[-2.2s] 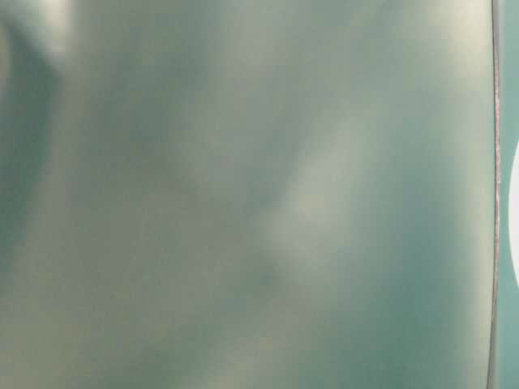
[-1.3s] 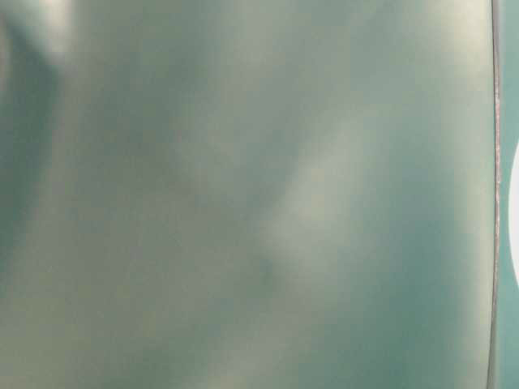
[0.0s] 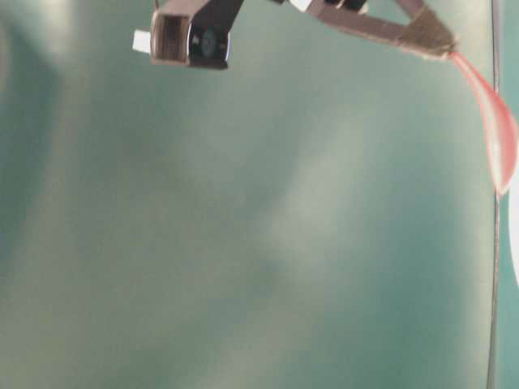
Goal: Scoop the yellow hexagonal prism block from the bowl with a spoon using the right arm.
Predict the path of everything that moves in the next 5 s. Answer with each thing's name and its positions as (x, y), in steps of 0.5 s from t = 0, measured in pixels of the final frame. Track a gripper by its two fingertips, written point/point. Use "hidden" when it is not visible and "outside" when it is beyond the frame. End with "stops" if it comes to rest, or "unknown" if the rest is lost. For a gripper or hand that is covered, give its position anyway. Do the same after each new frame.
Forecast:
red spoon: (490, 109) (486, 106) (482, 102) (482, 96) (486, 93) (493, 95) (492, 117) (489, 145) (487, 163) (484, 169) (483, 167)
white bowl: (514, 214) (514, 214) (514, 214) (515, 214) (515, 214) (514, 215) (514, 211) (513, 205) (512, 201) (512, 203) (514, 214)
robot gripper: (450, 53)/(455, 48) (459, 72)/(463, 67) (468, 90)/(470, 86) (491, 101)/(492, 96) (508, 105)/(510, 100) outside outside outside outside outside (508, 201)/(510, 196)

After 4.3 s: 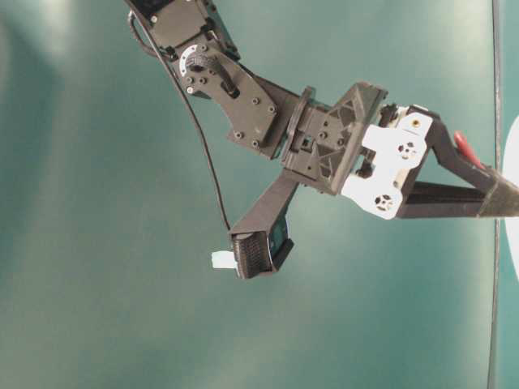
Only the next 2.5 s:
red spoon: (485, 170) (484, 168) (453, 181) (399, 206) (310, 174) (304, 171)
yellow hexagonal block: hidden hidden hidden (400, 267) (310, 224) (304, 220)
white bowl: (511, 199) (513, 209) (514, 214) stops
robot gripper: outside (508, 201)/(510, 196) (461, 189)/(465, 183) (380, 168)/(388, 161) (291, 137)/(302, 132) (285, 135)/(297, 129)

